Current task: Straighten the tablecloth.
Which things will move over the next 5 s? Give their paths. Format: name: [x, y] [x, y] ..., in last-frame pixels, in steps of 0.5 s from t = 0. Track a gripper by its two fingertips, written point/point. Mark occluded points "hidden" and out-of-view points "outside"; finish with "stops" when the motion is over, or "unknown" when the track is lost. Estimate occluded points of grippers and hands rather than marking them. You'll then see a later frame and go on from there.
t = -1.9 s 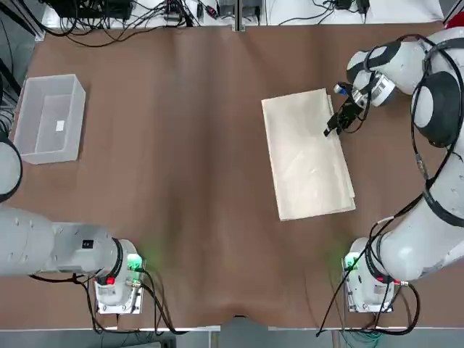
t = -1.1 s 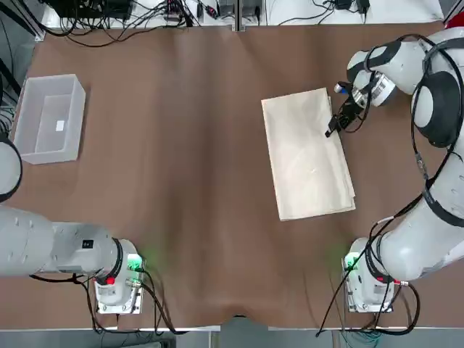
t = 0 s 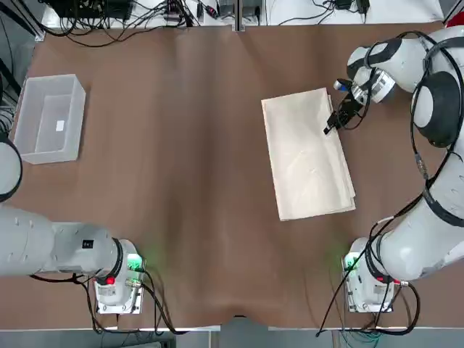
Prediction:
right gripper: [326, 133]/[335, 130] [327, 132]/[331, 130] [326, 130]/[329, 129] [324, 130]/[327, 128] [323, 130]/[332, 127] [322, 128]/[332, 125] [322, 126]/[331, 124] [323, 126]/[328, 124] [322, 125]/[324, 123] [317, 121]/[319, 120] [312, 117]/[315, 117]

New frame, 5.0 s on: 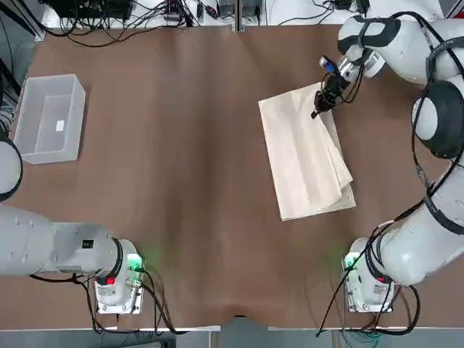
cream tablecloth: [305, 154] [305, 155] [305, 156] [305, 156] [301, 156] [296, 157] [290, 157] [286, 157] [283, 156] [280, 156] [275, 156]
right gripper: [312, 117]/[315, 117] [301, 118]/[303, 118] [289, 119]/[291, 119] [275, 121]/[277, 120] [259, 121]/[261, 120] [243, 121]/[245, 120] [230, 123]/[232, 121] [224, 121]/[226, 120] [220, 119]/[222, 118] [215, 116]/[218, 115] [211, 117]/[214, 119]

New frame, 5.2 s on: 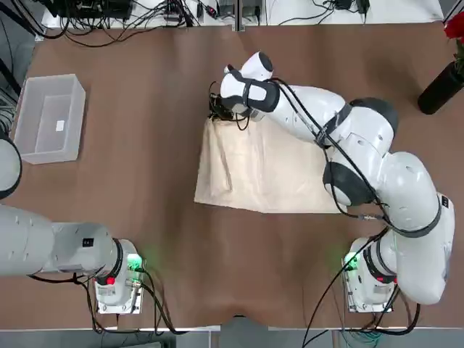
right gripper: [209, 117]/[212, 120] [205, 109]/[214, 117] [202, 100]/[215, 114] [204, 90]/[221, 106] [227, 72]/[246, 83] [250, 54]/[270, 59] [274, 35]/[296, 36] [299, 16]/[321, 19] outside outside outside

